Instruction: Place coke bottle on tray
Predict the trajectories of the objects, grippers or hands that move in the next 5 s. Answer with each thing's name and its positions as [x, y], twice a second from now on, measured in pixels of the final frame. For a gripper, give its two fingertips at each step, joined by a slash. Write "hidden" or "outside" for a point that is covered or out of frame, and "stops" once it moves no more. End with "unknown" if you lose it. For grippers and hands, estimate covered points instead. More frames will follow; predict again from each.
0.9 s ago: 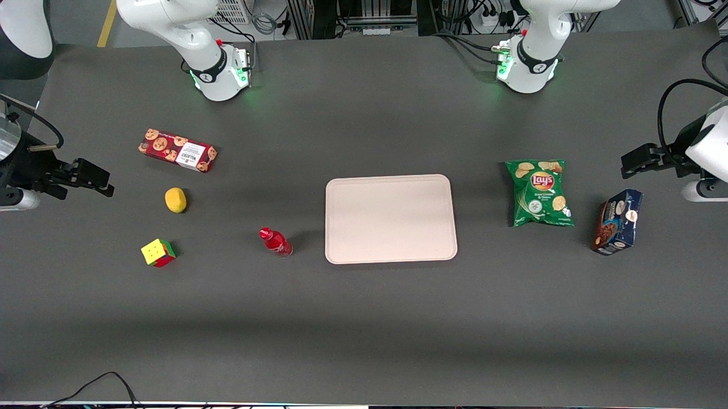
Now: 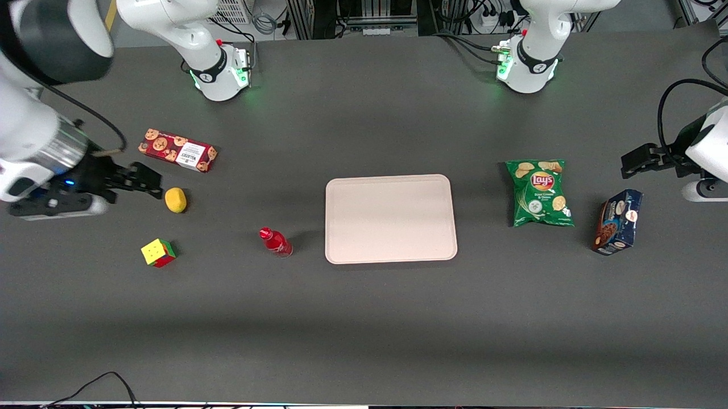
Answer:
red coke bottle: [275, 242] [275, 242] [275, 242] [275, 242] [275, 242] [275, 242] [275, 242] [275, 238] [284, 226] [310, 209] [335, 202]
gripper: [118, 200]/[160, 196] [202, 223]/[241, 221] [241, 238]/[276, 236] [250, 236]/[283, 234] [249, 236]/[283, 234] [254, 237]/[282, 235] [264, 238]/[275, 237] [264, 236]/[275, 235] [256, 208]/[270, 206] [276, 181]/[290, 180] [322, 191]/[335, 190]

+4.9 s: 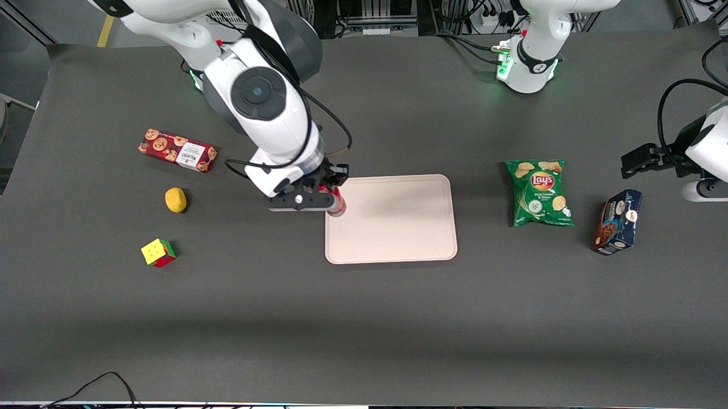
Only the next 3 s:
red coke bottle: [333, 200] [343, 214] [346, 224] stops
gripper: [318, 188]/[331, 187] [335, 206]/[347, 207] [338, 216]/[350, 216] [335, 218]/[347, 219] [331, 218]/[353, 219] [306, 227]/[341, 231] [215, 221]/[255, 225]

